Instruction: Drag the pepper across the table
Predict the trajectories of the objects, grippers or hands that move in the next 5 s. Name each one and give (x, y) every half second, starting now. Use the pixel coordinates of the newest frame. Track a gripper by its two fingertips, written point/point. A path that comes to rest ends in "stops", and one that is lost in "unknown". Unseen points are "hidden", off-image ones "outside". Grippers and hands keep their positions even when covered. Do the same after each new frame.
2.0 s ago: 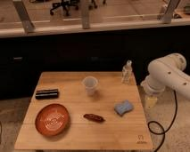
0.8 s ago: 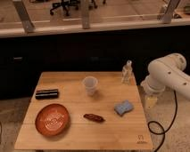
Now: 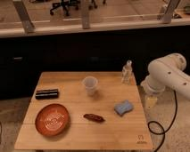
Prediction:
robot's right gripper: (146, 110)/(141, 88) (146, 110)/(140, 89) (134, 111)/(127, 90) (125, 113)/(118, 93) (119, 115)/(111, 96) (113, 118)/(104, 100) (108, 121)/(99, 103) (105, 124)/(97, 105) (101, 126)/(93, 107) (99, 126)/(91, 108) (97, 126)/(90, 108)

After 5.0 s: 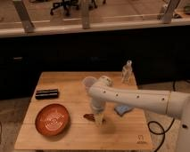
dark red pepper: (94, 118) (94, 118) (94, 118) (94, 118) (94, 118) (94, 118) (94, 117) (95, 116) (99, 116) stops
robot's right gripper: (97, 126)/(90, 108) (95, 126)/(89, 108) (95, 125)/(89, 107) (95, 125)/(90, 106) (95, 125)/(90, 107) (95, 123)/(92, 110) (97, 122)/(94, 110) (100, 117)/(100, 115) (105, 118)/(105, 116) (106, 118)/(106, 116) (107, 117)/(107, 116)

